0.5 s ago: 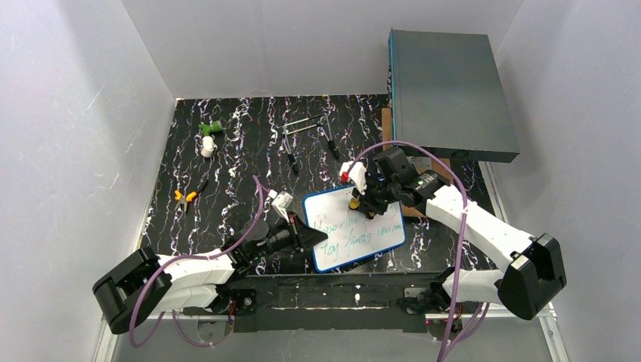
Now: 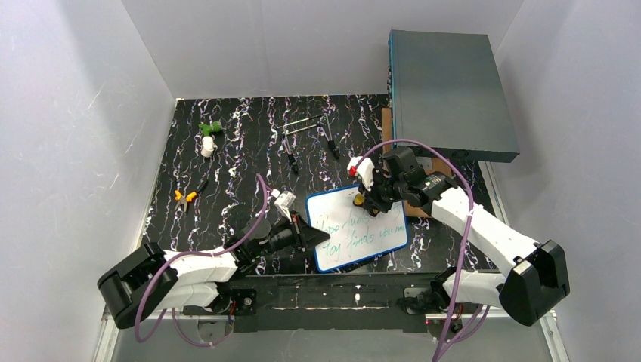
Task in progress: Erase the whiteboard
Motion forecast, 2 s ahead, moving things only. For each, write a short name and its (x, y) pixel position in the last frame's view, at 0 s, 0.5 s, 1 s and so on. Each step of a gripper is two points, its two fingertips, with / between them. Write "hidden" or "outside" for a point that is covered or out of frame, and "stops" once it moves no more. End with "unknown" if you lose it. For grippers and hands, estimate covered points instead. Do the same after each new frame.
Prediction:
yellow and black eraser: (365, 204) (368, 198) (364, 204) (369, 202) (384, 203)
robot's right gripper: (363, 204)/(364, 203) (369, 195)/(370, 195) (358, 205)/(359, 204) (375, 202)/(376, 202) (386, 209)/(386, 209)

